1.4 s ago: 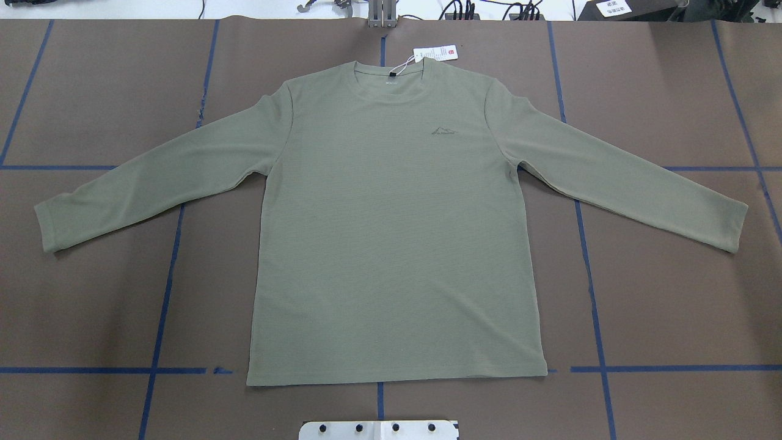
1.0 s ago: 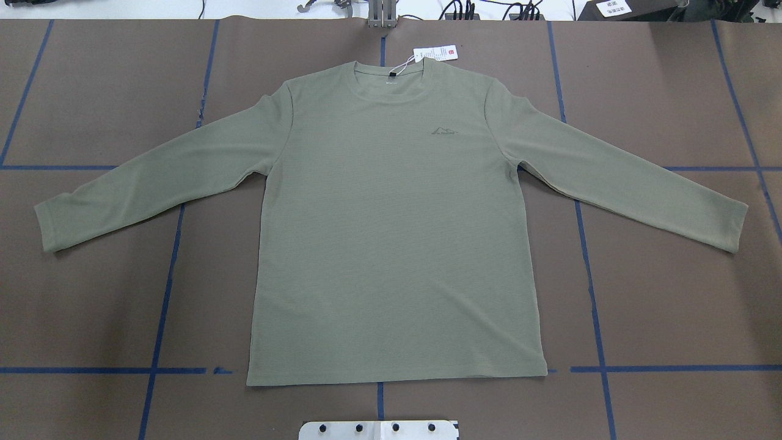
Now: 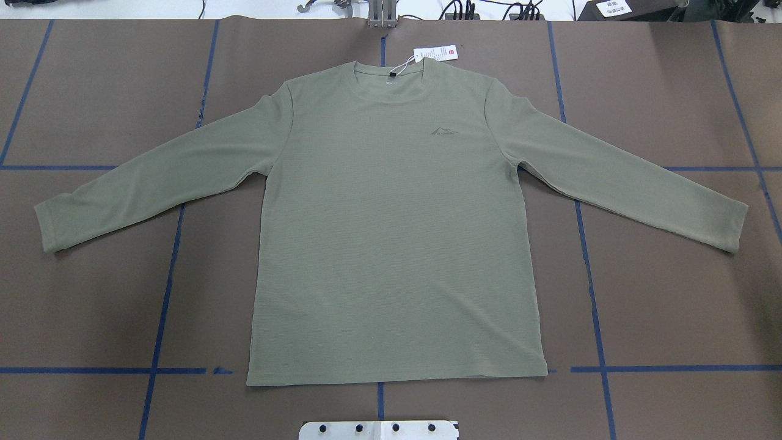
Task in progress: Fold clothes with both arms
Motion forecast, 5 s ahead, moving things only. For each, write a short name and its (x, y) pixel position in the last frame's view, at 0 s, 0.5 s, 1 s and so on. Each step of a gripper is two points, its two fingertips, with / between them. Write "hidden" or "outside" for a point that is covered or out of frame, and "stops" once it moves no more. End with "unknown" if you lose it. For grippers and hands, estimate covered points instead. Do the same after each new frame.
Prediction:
green long-sleeved shirt: (393, 218) (393, 218) (393, 218) (393, 218) (393, 218) (393, 218) (393, 218) (392, 218) (388, 217) (379, 215) (368, 217)
robot's right gripper: outside (750, 216)/outside (728, 222)/(764, 213) (722, 220)/(757, 211) (718, 220)/(751, 212) (722, 222)/(742, 216) (729, 219)/(730, 219) (713, 213)/(715, 213) (643, 159)/(644, 159) (527, 67)/(528, 67) (374, 54)/(376, 54)

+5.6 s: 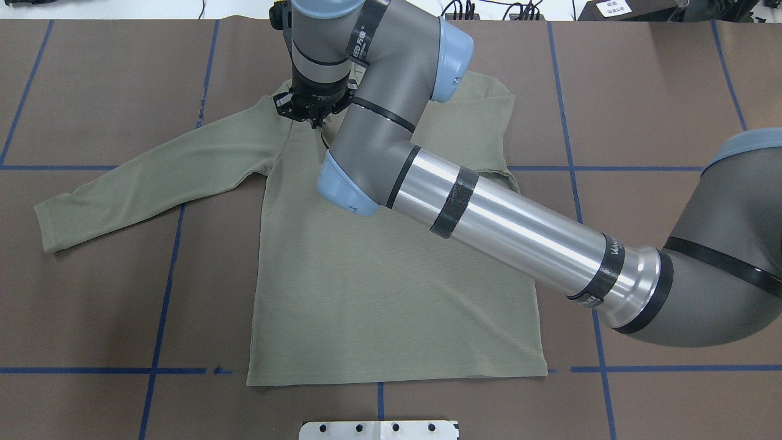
robot's left gripper: outside outside outside outside outside outside outside/(37, 211) (8, 235)/(50, 223) (18, 232)/(61, 220) (22, 230)/(60, 220) (31, 228)/(57, 221)
robot's right gripper: (313, 125)/(315, 125) (284, 132)/(297, 129) (253, 128)/(304, 124) (308, 134)/(360, 134) (413, 125)/(463, 128) (510, 133)/(558, 133) (566, 152)/(613, 148) (572, 156)/(619, 151) stops

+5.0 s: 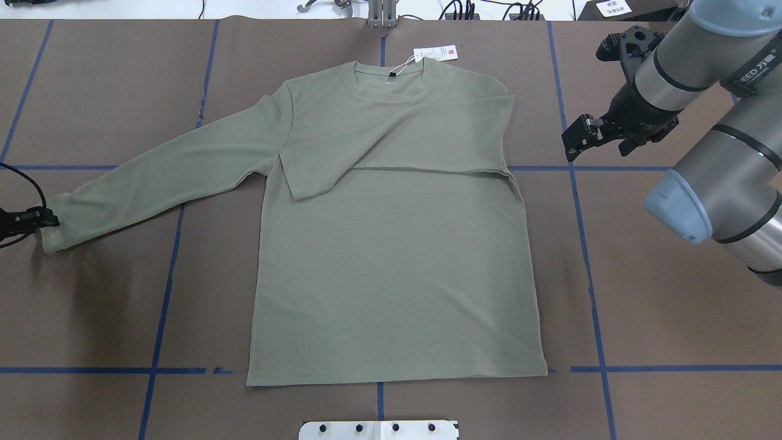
green long-sleeved shirt: (368, 220) (368, 220) (368, 220) (368, 220) (368, 220) (369, 220) (373, 220) (381, 221) (388, 224) (394, 228) (395, 229)
robot's left gripper: (31, 228)/(56, 221) (34, 228)/(56, 222) (35, 228)/(56, 222) (41, 227)/(52, 224) (45, 227)/(50, 225) (54, 223)/(55, 223) (101, 196)/(102, 195) (193, 153)/(194, 152) (325, 114)/(326, 113) (463, 133)/(464, 132) (486, 157)/(487, 155)
robot's right gripper: (569, 158)/(618, 153) (569, 158)/(617, 152) (569, 158)/(618, 153) (570, 158)/(619, 152) (571, 159)/(620, 153) (573, 158)/(622, 153) (579, 162)/(631, 157) (609, 174)/(661, 170) (681, 178)/(734, 170) (697, 180)/(750, 174) (695, 179)/(747, 173)

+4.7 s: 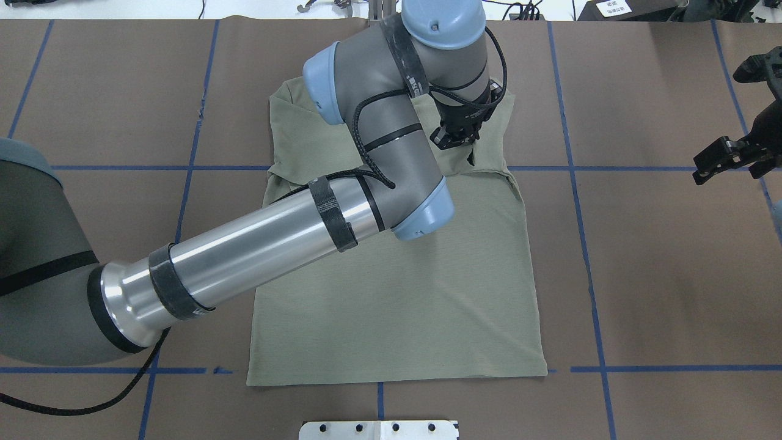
robot's left gripper: (476, 144)/(477, 144) (498, 170)/(507, 161) (478, 184)/(514, 157) (400, 191)/(443, 168) (284, 203)/(336, 193) (242, 203)/(297, 195) (241, 207)/(296, 199) (241, 207)/(297, 199) (241, 207)/(296, 199) (233, 240)/(286, 230) (242, 342)/(291, 327)
robot's right gripper: (696, 180)/(748, 174) (695, 178)/(747, 173) (684, 180)/(735, 175) (617, 196)/(667, 194) (520, 268)/(569, 269) (495, 332)/(542, 332) (508, 349)/(555, 348) (516, 356)/(550, 355) (532, 360)/(533, 360) (527, 358)/(529, 358) (523, 356)/(524, 355)

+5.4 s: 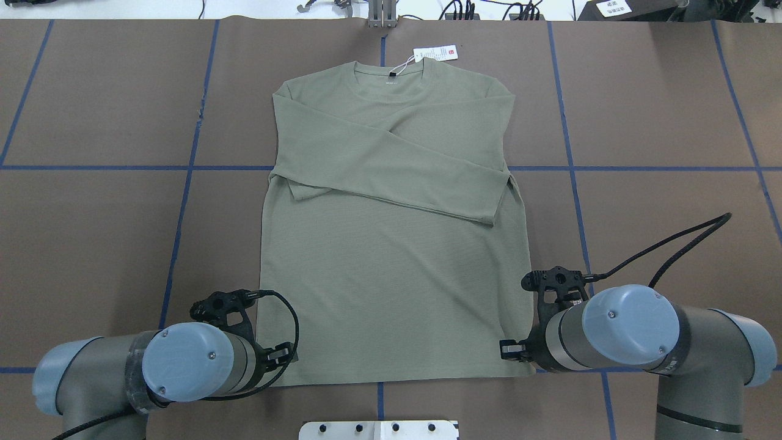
green long-sleeved shirt: (395, 229) (394, 229) (393, 232) (392, 236) (391, 243) (390, 261) (390, 279) (390, 237) (388, 223) (386, 216) (387, 209)
robot's left gripper: (240, 372)/(284, 358) (246, 373)/(275, 364) (259, 374)/(264, 373) (254, 374)/(255, 374) (203, 390)/(204, 390) (187, 439)/(189, 439) (198, 365)/(200, 364) (211, 264)/(212, 264) (225, 199)/(226, 199) (247, 157)/(248, 157) (252, 146)/(253, 146)
robot's right gripper: (519, 355)/(521, 355) (518, 352)/(520, 352) (520, 349)/(521, 349) (521, 348)/(522, 348) (541, 369)/(542, 369) (567, 422)/(568, 422) (534, 343)/(536, 343) (527, 233)/(528, 233) (497, 168)/(498, 169) (490, 146)/(491, 146) (499, 134)/(500, 135)

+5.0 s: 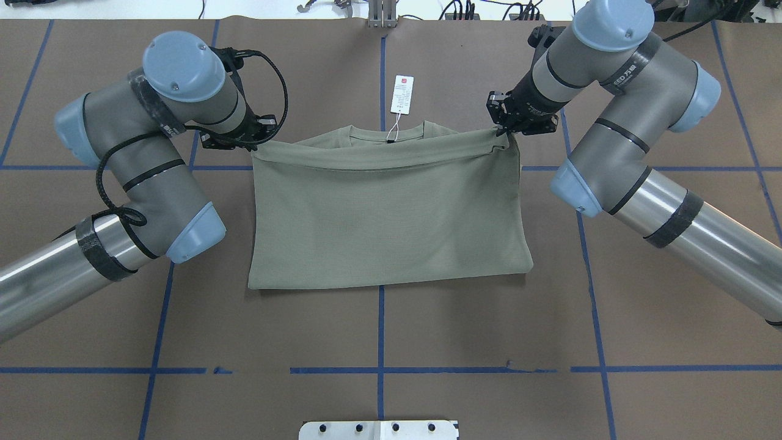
green long-sleeved shirt: (387, 209) (386, 207) (387, 207) (387, 207) (387, 207) (387, 208) (387, 208) (387, 208) (398, 218) (416, 237) (466, 297)
robot's left gripper: (252, 146)/(253, 145) (245, 138)/(246, 138) (253, 137)/(254, 136) (251, 137)/(262, 134) (233, 140)/(278, 126) (239, 141)/(285, 126) (244, 149)/(290, 133) (244, 150)/(290, 134) (244, 151)/(290, 135) (249, 158)/(295, 142) (249, 165)/(294, 149)
robot's right gripper: (499, 134)/(500, 135) (500, 134)/(501, 135) (494, 133)/(496, 134) (484, 133)/(502, 140) (482, 153)/(523, 168) (514, 237)/(557, 247) (503, 259)/(540, 265) (506, 259)/(521, 262) (517, 263)/(518, 263) (547, 325)/(548, 325) outside

